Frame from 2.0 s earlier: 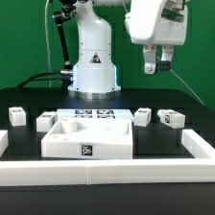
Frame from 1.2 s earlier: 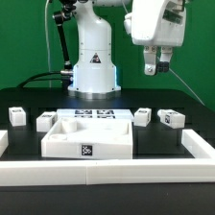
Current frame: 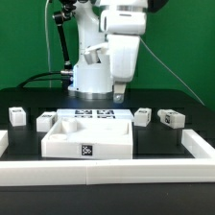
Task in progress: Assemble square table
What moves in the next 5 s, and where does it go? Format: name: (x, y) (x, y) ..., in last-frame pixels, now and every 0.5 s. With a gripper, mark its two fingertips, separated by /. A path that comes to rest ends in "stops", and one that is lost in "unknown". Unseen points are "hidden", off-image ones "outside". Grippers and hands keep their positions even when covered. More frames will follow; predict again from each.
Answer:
white square tabletop: (90, 137) (90, 137) (90, 137) (90, 137) (90, 138) (91, 138) (92, 138) (106, 141) (127, 145) (147, 148) (151, 149)
gripper: (117, 102)/(115, 96) (113, 107)/(111, 99) (103, 117)/(103, 108) (102, 133)/(103, 122) (103, 132)/(103, 125) (103, 129)/(103, 128) (103, 129)/(103, 128) (113, 131)/(113, 130) (134, 137)/(133, 135) (152, 139)/(151, 137) (152, 141)/(150, 135)

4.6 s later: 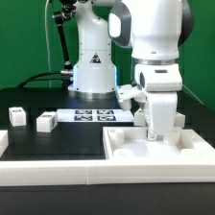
gripper: (152, 138)/(151, 137) (152, 141)/(150, 135) (155, 138)/(150, 126) (158, 122)/(159, 112) (154, 122)/(160, 113) (161, 117)/(182, 111) (161, 117)/(186, 112) (172, 118)/(196, 113) (167, 115)/(191, 111) (163, 114)/(187, 110) (163, 117)/(186, 112)

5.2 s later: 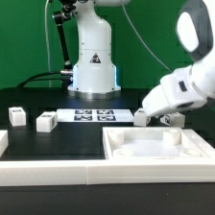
white table leg: (172, 119) (172, 119) (172, 119) (172, 119) (170, 112) (165, 99) (159, 91) (158, 91) (158, 94) (158, 96) (158, 97)
gripper: (162, 117)/(185, 112) (166, 120)/(188, 115) (167, 123)/(189, 118) (174, 122)/(184, 119) (173, 121)/(183, 118) (160, 97)/(171, 94) (159, 96)/(170, 93) (157, 91)/(169, 88) (154, 88)/(167, 85) (156, 85)/(170, 83) (152, 87)/(165, 85)

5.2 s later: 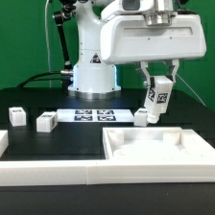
white table leg: (158, 98) (166, 103) (170, 109) (181, 111) (192, 117) (197, 122) (197, 125) (195, 129) (195, 131) stops
gripper: (152, 87)/(166, 86) (160, 91)/(174, 89) (162, 96)/(176, 95) (173, 96)/(187, 95) (190, 101)/(205, 99) (193, 108)/(207, 106) (192, 111)/(205, 109) (190, 118)/(203, 115) (189, 119)/(203, 117) (183, 120)/(207, 117) (179, 120)/(209, 116)

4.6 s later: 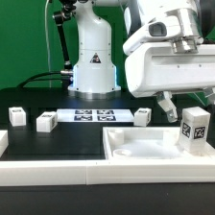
gripper: (180, 120)/(209, 116) (177, 116)/(208, 112) (176, 111)/(207, 107) (174, 116)/(204, 107) (178, 116)/(207, 104) (173, 116)/(205, 106) (175, 119)/(209, 108) (179, 124)/(212, 113) (188, 121)/(204, 116) (186, 120)/(204, 117) (185, 119)/(204, 118)

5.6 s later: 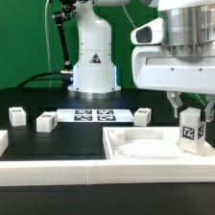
gripper: (186, 118)/(203, 120) (188, 117)/(202, 121) (186, 116)/(208, 123) (178, 118)/outside (175, 121)/outside (176, 125)/outside (178, 127)/(211, 116) (186, 124)/(201, 119) (185, 124)/(202, 120) (183, 123)/(202, 122) (184, 122)/(202, 124)

